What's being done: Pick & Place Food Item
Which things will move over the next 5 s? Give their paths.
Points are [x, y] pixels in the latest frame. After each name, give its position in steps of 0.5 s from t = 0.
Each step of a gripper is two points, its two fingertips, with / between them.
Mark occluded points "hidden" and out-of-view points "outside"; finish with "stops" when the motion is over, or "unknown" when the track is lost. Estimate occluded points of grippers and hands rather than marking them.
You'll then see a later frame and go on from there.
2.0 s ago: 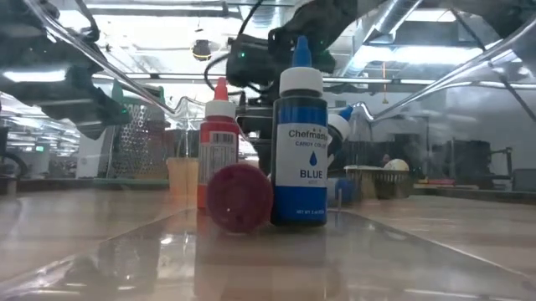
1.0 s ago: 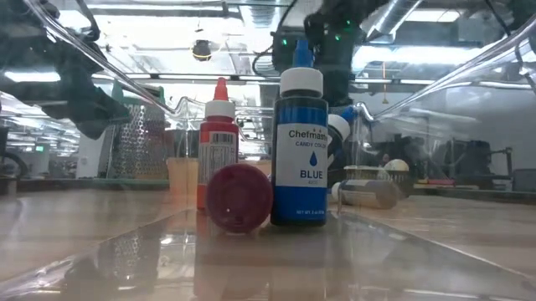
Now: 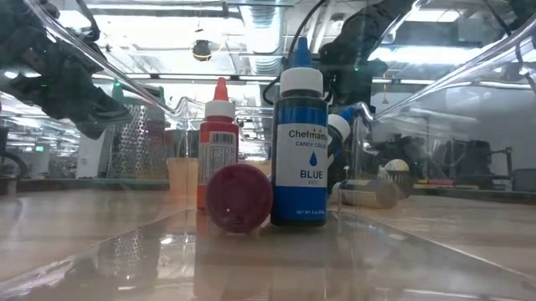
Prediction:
blue candy color bottle: [362, 193] [360, 145] [357, 97] [366, 23] [338, 8] [348, 69] [371, 145] [374, 172] [372, 187] [371, 199] [371, 199]
robot's right gripper: [325, 204]/[354, 207] [337, 204]/[342, 204] [325, 109]/[327, 110] [332, 17]/[333, 19] [301, 9]/[302, 12] [337, 16]/[339, 20] [333, 111]/[338, 115] [361, 61]/[383, 82] [376, 32]/[386, 49] [318, 51]/[316, 68] [393, 78]/[384, 89]

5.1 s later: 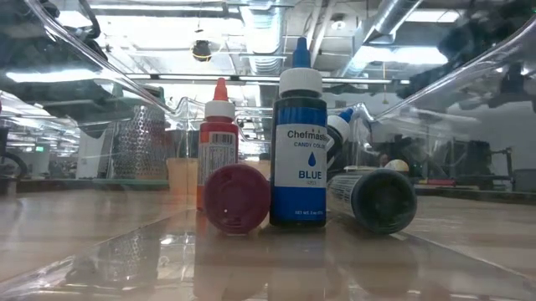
robot's left gripper: [135, 116]/[132, 112] [135, 116]/[132, 112] [135, 116]/[132, 112] [135, 116]/[132, 112] [135, 116]/[132, 112] [135, 116]/[132, 112] [135, 116]/[132, 112] [143, 86]/[141, 79] [145, 3]/outside outside [156, 27]/[150, 7]
robot's right gripper: [408, 83]/[397, 94] [425, 76]/[413, 85] [439, 80]/[426, 89] [444, 61]/[431, 74] [444, 62]/[430, 74] [444, 62]/[430, 74] [444, 62]/[430, 74] [436, 20]/[425, 39] outside outside outside

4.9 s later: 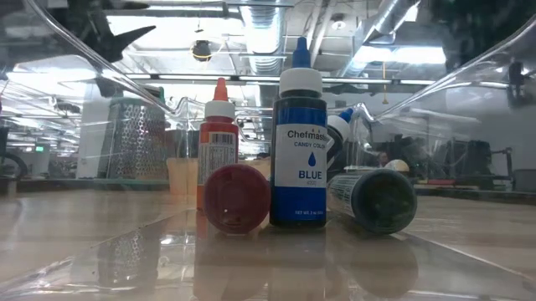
red food packet: hidden hidden hidden hidden hidden hidden [265, 114] [258, 144] [257, 147] [255, 153] [253, 161]
robot's left gripper: [155, 25]/[150, 9] [154, 19]/outside [155, 16]/outside [155, 14]/outside [154, 13]/outside [154, 12]/outside [154, 13]/outside [155, 15]/outside stops
robot's right gripper: outside outside outside outside outside [430, 116]/[430, 116] [300, 82]/[300, 82] [251, 107]/[251, 107] [242, 138]/[242, 138] [249, 84]/[249, 84] [239, 129]/[239, 129]

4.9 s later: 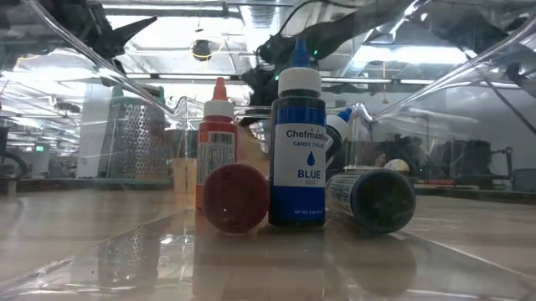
blue candy color bottle: [370, 199] [364, 198] [360, 198] stops
red food packet: [253, 159] [253, 170] [253, 174] stops
robot's left gripper: [156, 17]/outside [156, 17]/outside [156, 16]/outside [156, 16]/outside [154, 14]/outside [153, 11]/outside [152, 10]/outside [154, 12]/outside [152, 42]/[144, 23] [128, 64]/[123, 57] [139, 85]/[136, 78]
robot's right gripper: [241, 122]/[241, 122] [236, 134]/[238, 135] [262, 151]/[268, 153] [266, 142]/[270, 144] [276, 150]/[276, 150] [283, 167]/[283, 167] [288, 179]/[288, 179] [274, 118]/[274, 118] [331, 39]/[333, 45] [360, 16]/[362, 24] [351, 41]/[354, 49]

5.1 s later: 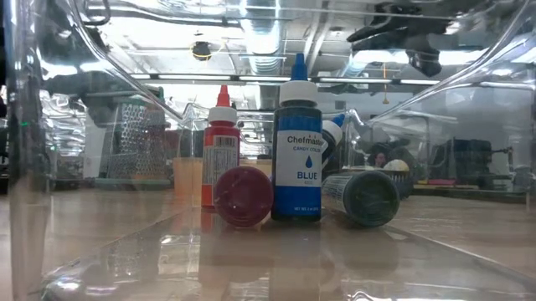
robot's left gripper: [140, 91]/[137, 84] [141, 111]/[138, 105] stops
robot's right gripper: [349, 43]/[351, 50] [363, 59]/[361, 66] [420, 79]/[419, 81] [433, 67]/[433, 67] [439, 68]/[439, 68] stops

